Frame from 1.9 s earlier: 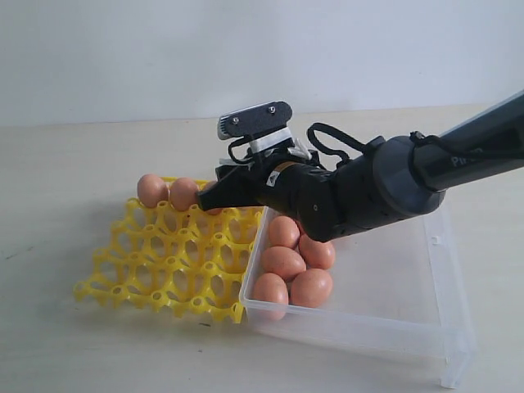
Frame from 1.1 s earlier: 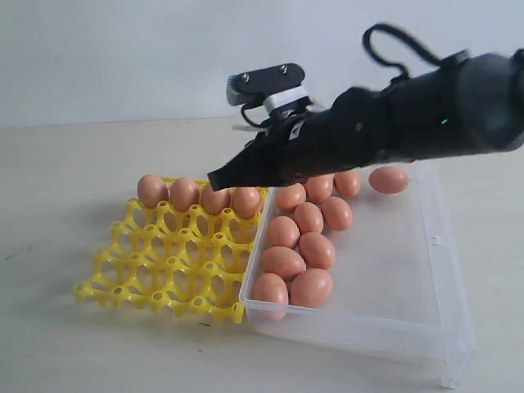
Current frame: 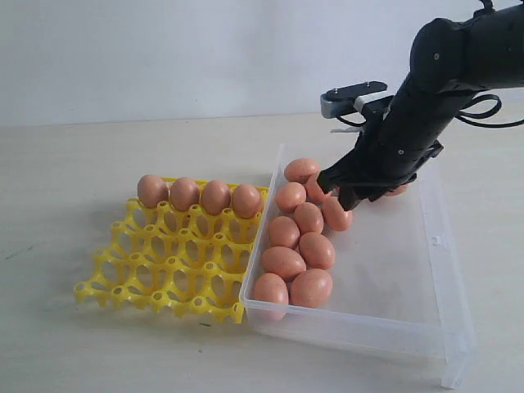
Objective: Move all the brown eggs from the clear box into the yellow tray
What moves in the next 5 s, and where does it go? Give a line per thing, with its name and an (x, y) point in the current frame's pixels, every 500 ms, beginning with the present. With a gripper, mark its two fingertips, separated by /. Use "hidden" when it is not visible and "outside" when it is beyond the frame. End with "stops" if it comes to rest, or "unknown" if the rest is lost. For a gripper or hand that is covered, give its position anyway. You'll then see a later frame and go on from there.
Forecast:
brown egg: (337, 213) (337, 213) (337, 214) (341, 215) (342, 180) (272, 149) hidden hidden hidden hidden hidden
robot's right gripper: (343, 204)/(370, 195) (321, 196)/(354, 189) (316, 205)/(348, 199) (318, 217)/(347, 211) (315, 180)/(345, 173) (245, 134)/(279, 129) (152, 152)/(187, 143) (121, 178)/(154, 167) (121, 186)/(154, 176) (104, 181)/(138, 170) (103, 185)/(137, 173)

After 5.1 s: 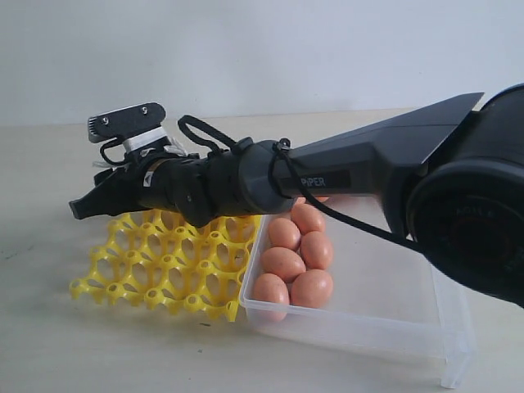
robot's right gripper: (102, 187)/(136, 174) (105, 192)/(138, 178) (104, 193)/(139, 178) (149, 183)/(152, 182) (269, 173)/(310, 162) (296, 235)/(327, 228) (293, 249)/(325, 242) (297, 257)/(327, 249) (290, 196)/(321, 185) (198, 154)/(234, 144) (141, 183)/(176, 173)

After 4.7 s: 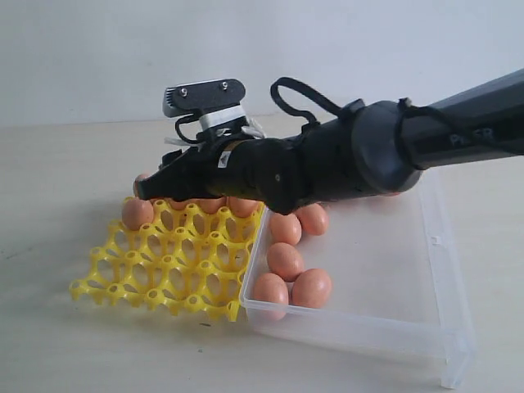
robot's right gripper: (165, 172)/(200, 162) (139, 184)/(174, 175) (142, 194)/(176, 184) (144, 195)/(177, 184) (143, 192)/(176, 181) (142, 187)/(176, 176) (140, 186)/(176, 173) (139, 186)/(177, 173) (189, 172)/(196, 167) (317, 203)/(348, 190) (290, 200)/(320, 187)

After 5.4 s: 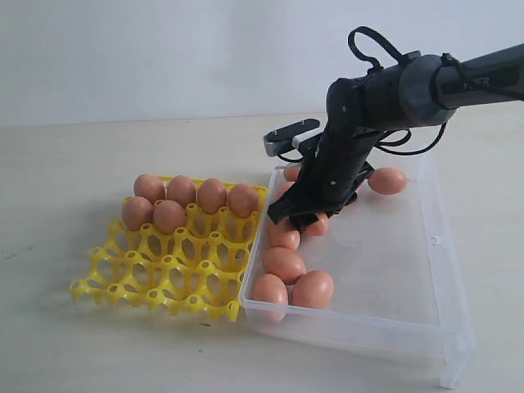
brown egg: (313, 290) (313, 291) (312, 289) (311, 288) (304, 284) stops
brown egg: (283, 265) (282, 265) (282, 264) (282, 264) (280, 257) stops
robot's right gripper: (293, 229)/(321, 215) (287, 225)/(316, 212) (283, 218)/(312, 205) (282, 218)/(311, 206) (296, 211)/(298, 210) (297, 195)/(298, 194) (287, 196)/(317, 184) (290, 205)/(317, 190) (291, 220)/(318, 206) (291, 224)/(317, 212) (282, 152)/(314, 143)

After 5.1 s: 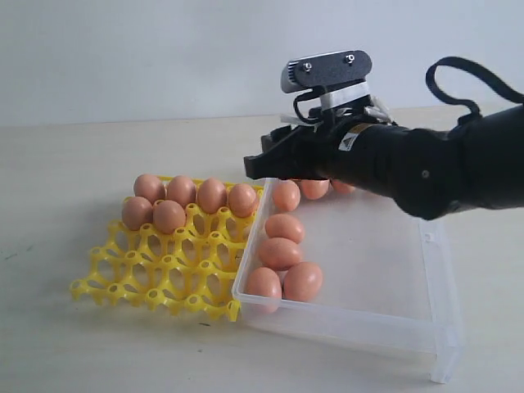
brown egg: (280, 253) (282, 246) hidden hidden hidden hidden hidden (283, 242) hidden hidden hidden
brown egg: (284, 228) (286, 223) hidden hidden hidden hidden hidden hidden (288, 218) stops
robot's right gripper: (265, 146)/(299, 136) (193, 154)/(227, 144) (180, 178)/(212, 166) (184, 192)/(215, 179) (184, 185)/(215, 174) (184, 184)/(215, 174) (182, 185)/(217, 173) (186, 175)/(206, 166) (282, 255)/(320, 241) (276, 284)/(316, 275) (285, 288)/(315, 279)

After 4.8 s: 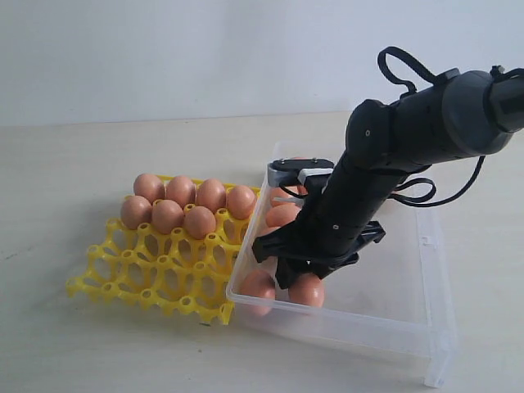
brown egg: (306, 291) (310, 287) (314, 283) (298, 278) (290, 275) (293, 277) (299, 279) (303, 255) (307, 211) hidden hidden
robot's right gripper: (279, 282)/(311, 276) (302, 256)/(303, 256) (294, 223)/(305, 219) (288, 252)/(321, 235) (280, 254)/(316, 243) (270, 262)/(307, 252) (271, 272)/(307, 261) (274, 274)/(304, 264) (275, 207)/(307, 197) (211, 171)/(246, 165) (215, 199)/(247, 194)

